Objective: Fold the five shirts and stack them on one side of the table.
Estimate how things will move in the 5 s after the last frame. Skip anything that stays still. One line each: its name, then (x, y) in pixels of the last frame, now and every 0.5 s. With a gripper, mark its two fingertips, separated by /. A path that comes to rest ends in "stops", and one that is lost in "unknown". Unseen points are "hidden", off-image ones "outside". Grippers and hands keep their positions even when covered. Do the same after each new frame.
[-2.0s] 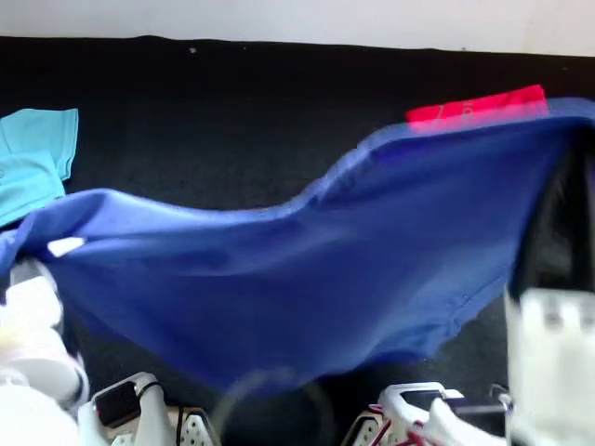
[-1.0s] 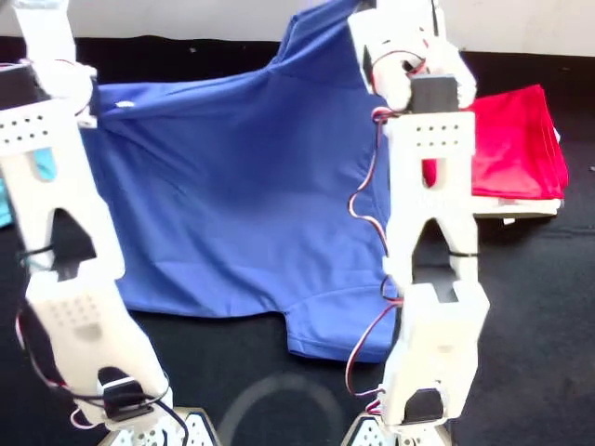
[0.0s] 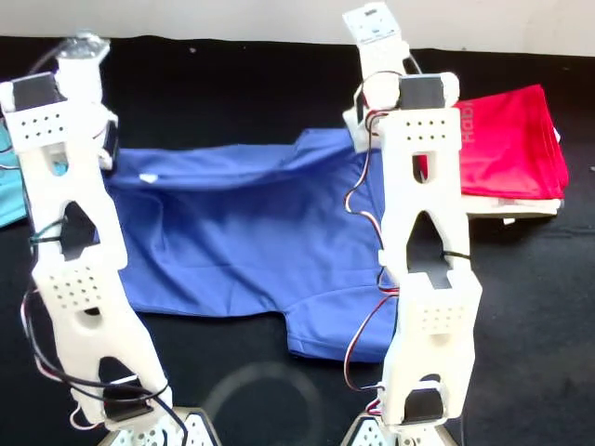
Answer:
blue T-shirt: (257, 236) (268, 247) (261, 256) (261, 258) (261, 260) (262, 261) (262, 261) (261, 261) (259, 253) stops
left gripper: (103, 170)/(111, 168) (101, 215)/(109, 213) (100, 260)/(108, 258) (108, 281)/(115, 279) (106, 279)/(116, 276) (91, 250)/(107, 244) (104, 227)/(123, 220) (115, 221)/(125, 218) (112, 203)/(119, 200) (103, 203)/(114, 200) (99, 220)/(120, 214)
right gripper: (363, 147)/(372, 145) (375, 151)/(384, 151) (378, 247)/(388, 246) (388, 308)/(398, 307) (389, 329)/(402, 327) (391, 310)/(414, 305) (362, 266)/(389, 256) (347, 237)/(361, 233) (344, 208)/(353, 205) (349, 191)/(359, 188) (341, 183)/(351, 180)

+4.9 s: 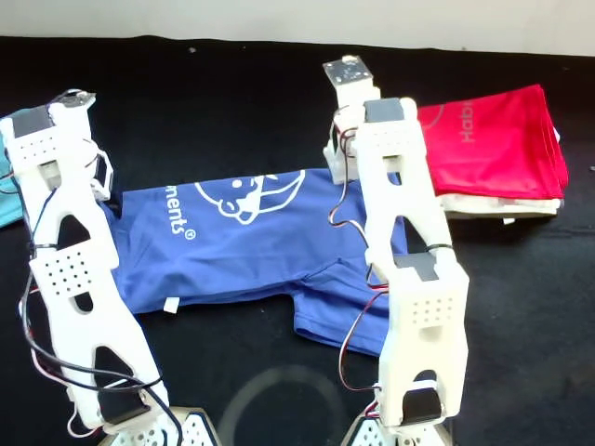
left gripper: (97, 221)/(121, 215) (108, 214)/(118, 211) (108, 203)/(115, 200) (103, 189)/(111, 186) (96, 185)/(113, 179) (85, 192)/(104, 186) (94, 236)/(108, 231) (99, 276)/(108, 274) (94, 274)/(102, 271) stops
right gripper: (341, 183)/(351, 180) (341, 183)/(351, 180) (341, 183)/(351, 180) (341, 183)/(351, 180) (340, 177)/(353, 174) (335, 171)/(353, 166) (338, 205)/(354, 200) (340, 255)/(352, 250) (323, 267)/(333, 262) (310, 291)/(320, 287) (319, 290)/(328, 286)

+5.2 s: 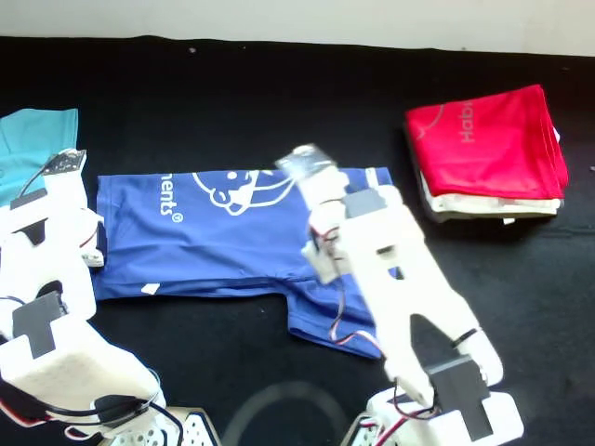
left gripper: (92, 273)/(99, 270) (92, 273)/(99, 270) (92, 273)/(99, 270) (92, 273)/(99, 270) (92, 273)/(99, 270) (92, 273)/(99, 270) (93, 273)/(101, 271) (100, 274)/(108, 272) (107, 275)/(115, 274) (118, 292)/(126, 291) (118, 292)/(126, 291)
right gripper: (327, 281)/(337, 276) (338, 295)/(347, 291) (332, 324)/(341, 319) (318, 329)/(326, 323) (327, 298)/(336, 293) (371, 244)/(381, 241) (371, 233)/(381, 230) (358, 244)/(370, 239) (345, 254)/(359, 248) (333, 345)/(355, 330) (345, 370)/(368, 352)

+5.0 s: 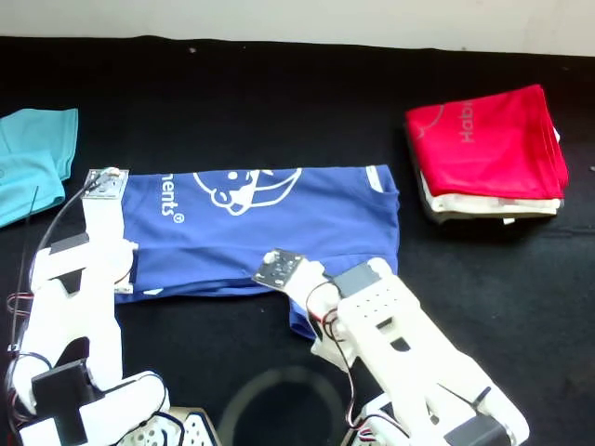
blue T-shirt: (256, 242) (256, 242) (253, 240) (243, 230) (238, 227) (237, 227) (238, 227) (240, 230) (240, 230) (240, 230) (232, 230)
left gripper: (118, 292)/(126, 291) (118, 292)/(126, 291) (118, 292)/(126, 291) (118, 292)/(126, 291) (118, 292)/(126, 291) (118, 292)/(126, 291) (118, 292)/(126, 291) (118, 292)/(126, 291) (107, 272)/(121, 268) (96, 252)/(115, 244) (82, 239)/(103, 230)
right gripper: (345, 370)/(368, 352) (344, 365)/(366, 350) (350, 337)/(358, 331) (361, 259)/(368, 254) (343, 229)/(351, 223) (332, 213)/(352, 201) (315, 223)/(330, 213) (290, 270)/(300, 264) (307, 256)/(318, 250) (324, 242)/(335, 235) (340, 238)/(351, 231)

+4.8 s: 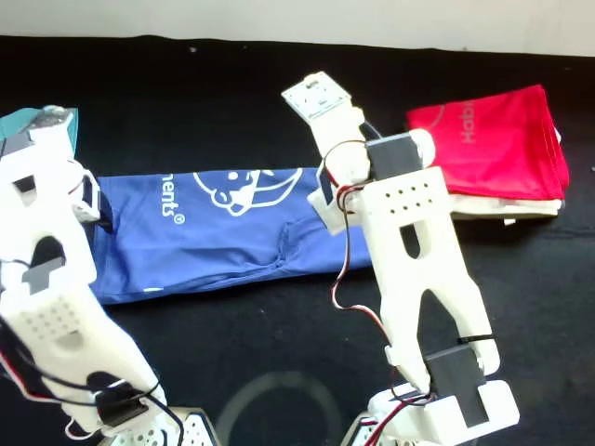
blue T-shirt: (240, 230) (220, 231) (200, 232) (180, 233) (213, 229) (247, 225) (266, 223) stops
left gripper: (89, 240)/(112, 230) (72, 238)/(89, 230) (54, 235)/(66, 230) (36, 233)/(44, 230) (138, 213)/(145, 212) (238, 195)/(245, 197) (311, 204)/(318, 208) (312, 190)/(332, 195) (251, 173)/(262, 176) (289, 199)/(298, 202) (327, 225)/(335, 229)
right gripper: (335, 233)/(346, 227) (347, 244)/(358, 238) (359, 255)/(371, 250) (371, 266)/(383, 261) (382, 314)/(394, 312) (391, 354)/(402, 354) (392, 358)/(403, 358) (397, 356)/(408, 356) stops

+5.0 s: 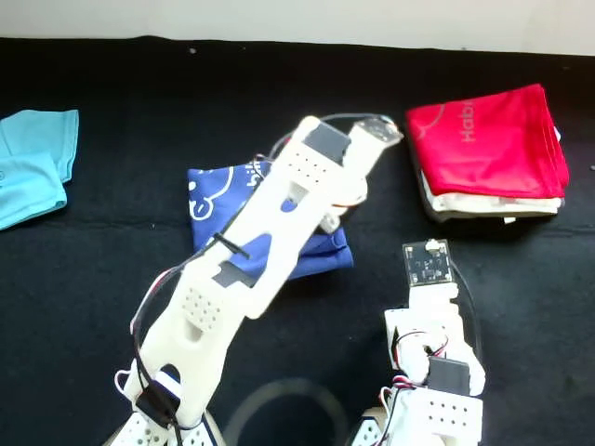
left gripper: (327, 225)/(335, 229) (309, 224)/(316, 228) (342, 249)/(350, 254) (331, 258)/(338, 263) (303, 272)/(311, 276) (317, 263)/(324, 267) (239, 231)/(247, 234) (208, 254)/(217, 256) (189, 244)/(198, 246) (152, 240)/(163, 240) (121, 247)/(133, 245)
right gripper: (397, 356)/(408, 356) (397, 356)/(408, 356) (397, 356)/(408, 356) (397, 356)/(408, 356) (397, 356)/(408, 356) (397, 356)/(408, 356) (400, 352)/(411, 352) (403, 270)/(420, 269) (333, 216)/(356, 212) (298, 195)/(326, 191) (280, 199)/(309, 195)

